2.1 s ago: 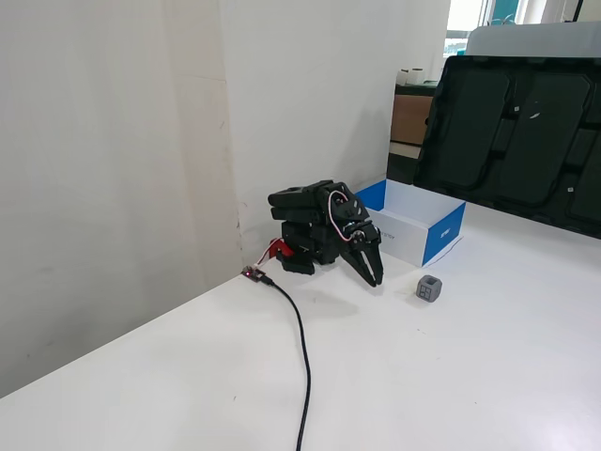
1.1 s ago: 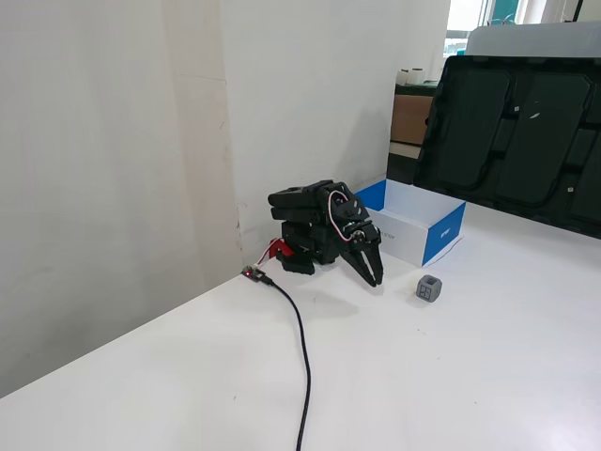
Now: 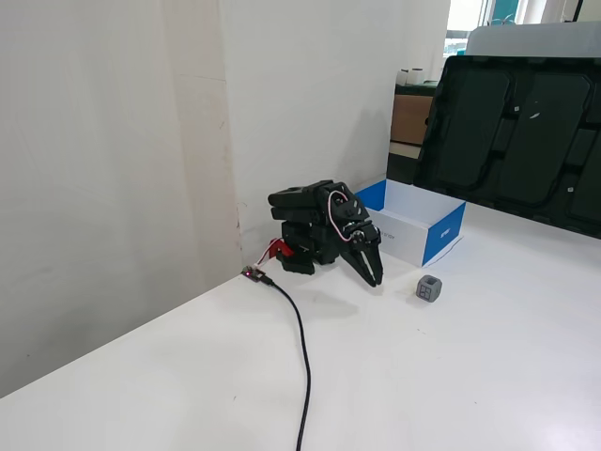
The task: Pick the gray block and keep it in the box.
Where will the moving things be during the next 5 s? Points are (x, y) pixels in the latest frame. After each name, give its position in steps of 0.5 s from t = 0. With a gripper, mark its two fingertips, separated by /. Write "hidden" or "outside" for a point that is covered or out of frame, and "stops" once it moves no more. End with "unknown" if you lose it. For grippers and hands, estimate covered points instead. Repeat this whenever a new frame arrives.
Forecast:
gray block: (429, 288) (429, 288) (429, 288) (429, 288) (429, 288) (429, 288) (429, 288) (430, 288) (431, 288) (441, 277) (458, 252)
gripper: (377, 286)/(377, 286) (391, 270)/(391, 270) (394, 260)/(394, 260) (399, 254)/(400, 254) (404, 262)/(420, 265) (410, 273)/(432, 279) (415, 282)/(440, 290) (420, 288)/(443, 295) (423, 288)/(439, 293) (426, 286)/(440, 290) (450, 252)/(465, 253)

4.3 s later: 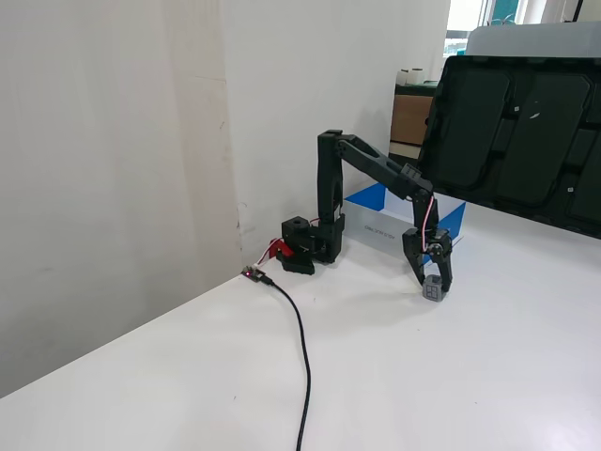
gray block: (434, 288) (451, 262) (453, 218) (435, 185) (417, 186) hidden hidden hidden hidden hidden hidden
gripper: (426, 287)/(439, 291) (438, 271)/(453, 274) (453, 221)/(468, 218) (416, 191)/(428, 185) (407, 196)/(425, 185) (406, 208)/(408, 207) (428, 237)/(428, 237) (401, 270)/(401, 270) (391, 279)/(391, 279) (390, 280)/(390, 280) (385, 283)/(385, 283)

